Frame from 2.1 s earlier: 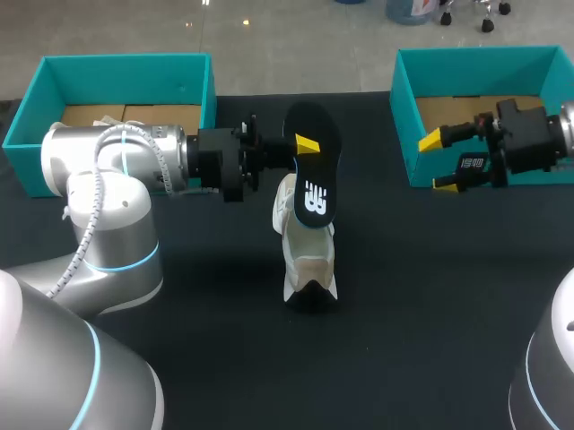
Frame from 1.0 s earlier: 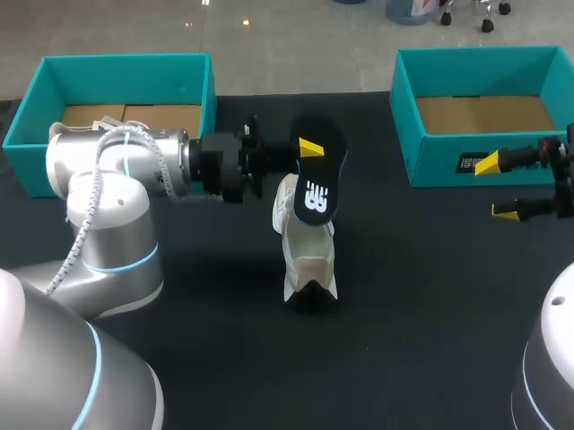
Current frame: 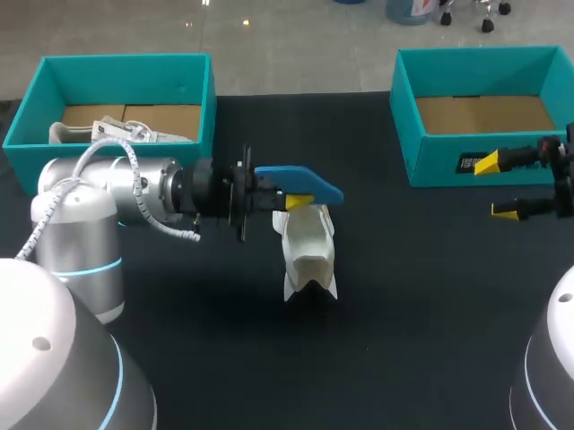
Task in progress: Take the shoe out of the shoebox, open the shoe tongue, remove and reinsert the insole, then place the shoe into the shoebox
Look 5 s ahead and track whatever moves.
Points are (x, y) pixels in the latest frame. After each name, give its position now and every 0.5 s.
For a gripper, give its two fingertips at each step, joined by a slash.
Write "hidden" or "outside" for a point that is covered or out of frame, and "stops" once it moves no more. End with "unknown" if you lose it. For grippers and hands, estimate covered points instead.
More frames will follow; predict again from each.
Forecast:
black and blue insole: (300, 185) (304, 201) (300, 218) (300, 216) (304, 218) (309, 221) (310, 221) (315, 224) (318, 225) (318, 227) (319, 230)
left gripper: (314, 193)/(314, 198) (317, 214)/(317, 219) (306, 227)/(306, 232) (304, 222)/(304, 228) (309, 225)/(309, 230) (314, 228)/(314, 233) (315, 227)/(315, 232) (317, 230)/(317, 236) (320, 231)/(320, 236) stops

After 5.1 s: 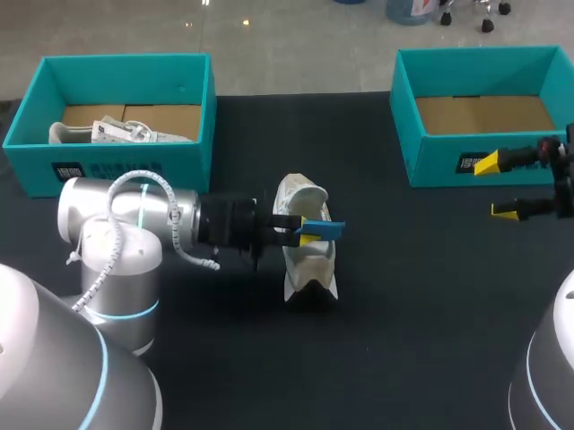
black and blue insole: (319, 230) (317, 236) (314, 242) (312, 241) (311, 238) (309, 235) (308, 232) (306, 228) stops
left gripper: (322, 230)/(321, 237) (321, 229)/(319, 243) (320, 228)/(318, 249) (318, 232)/(315, 245) (314, 235)/(312, 242) (312, 230)/(309, 242) (311, 227)/(307, 243) (305, 235)/(302, 243) (305, 235)/(303, 243) (306, 234)/(303, 243) (308, 230)/(304, 241)

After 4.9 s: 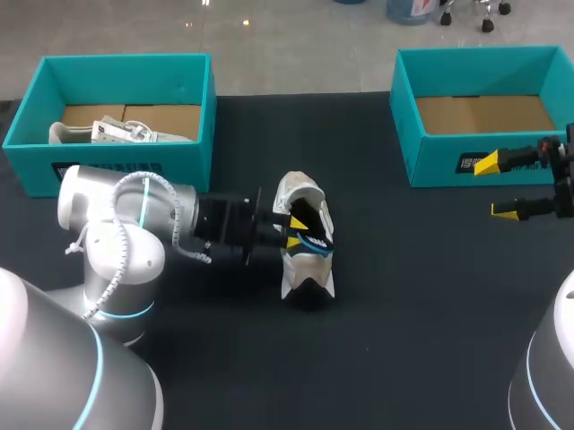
left gripper: (309, 228)/(304, 241) (306, 237)/(303, 245) (307, 231)/(303, 244) (308, 229)/(303, 246) (307, 233)/(303, 243) (304, 235)/(300, 244) (304, 239)/(302, 245) (305, 231)/(302, 246) (304, 215)/(298, 246) (305, 227)/(302, 239) (309, 231)/(306, 241)

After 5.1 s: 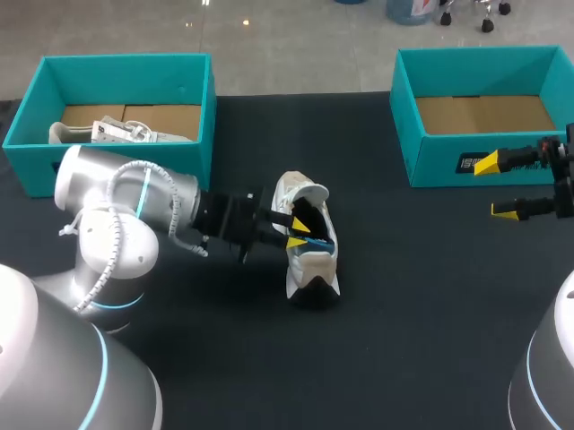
left gripper: (310, 231)/(307, 242) (310, 221)/(302, 245) (300, 229)/(298, 233) (302, 231)/(300, 234) (305, 233)/(301, 236) (308, 237)/(304, 239) (311, 244)/(307, 245) (315, 250)/(310, 251) (319, 254)/(314, 254) (323, 256)/(318, 256) (320, 269)/(315, 269)

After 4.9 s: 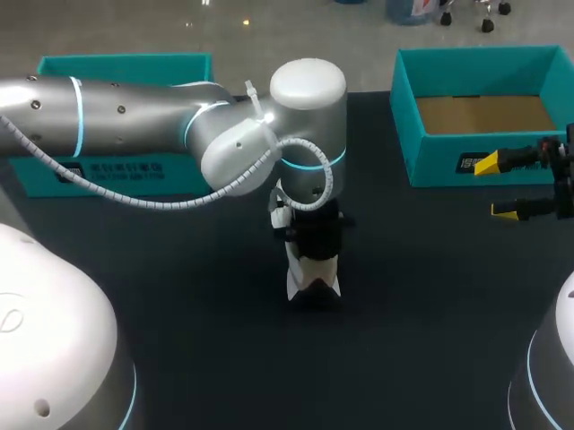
left gripper: (319, 271)/(315, 271) (321, 265)/(317, 265) (319, 271)/(315, 271) (321, 257)/(317, 257) (312, 237)/(302, 237) (323, 238)/(292, 231) (327, 237)/(281, 233) (329, 229)/(277, 228) (328, 209)/(274, 209) (319, 179)/(274, 178) (300, 164)/(282, 163)

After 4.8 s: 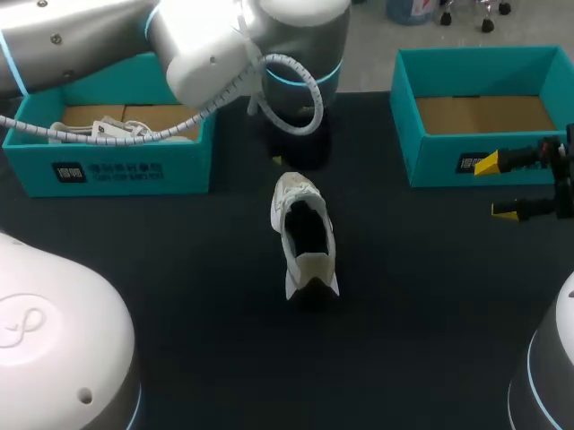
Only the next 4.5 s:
left gripper: (309, 164)/(279, 163) (290, 168)/(284, 168) (289, 190)/(285, 190) (295, 208)/(291, 208) (306, 204)/(302, 204) (312, 203)/(308, 203) (313, 207)/(309, 207) (309, 224)/(304, 224) (309, 218)/(305, 217) (308, 217)/(303, 217)

